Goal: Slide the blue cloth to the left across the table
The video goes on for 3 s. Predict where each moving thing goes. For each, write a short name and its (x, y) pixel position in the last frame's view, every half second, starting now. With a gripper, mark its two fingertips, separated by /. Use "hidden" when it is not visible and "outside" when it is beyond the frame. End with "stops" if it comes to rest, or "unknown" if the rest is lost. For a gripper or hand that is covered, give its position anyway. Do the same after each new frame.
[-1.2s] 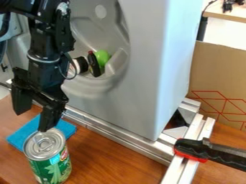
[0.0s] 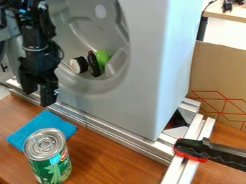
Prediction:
blue cloth: (42, 134) (42, 134) (42, 134) (42, 134) (27, 141) (8, 148) (6, 148)
black robot gripper: (29, 93)/(45, 106) (29, 107)/(45, 119) (28, 120)/(45, 130) (29, 128)/(47, 137) (16, 134)/(35, 145) (0, 142)/(10, 155) (2, 120)/(22, 129)

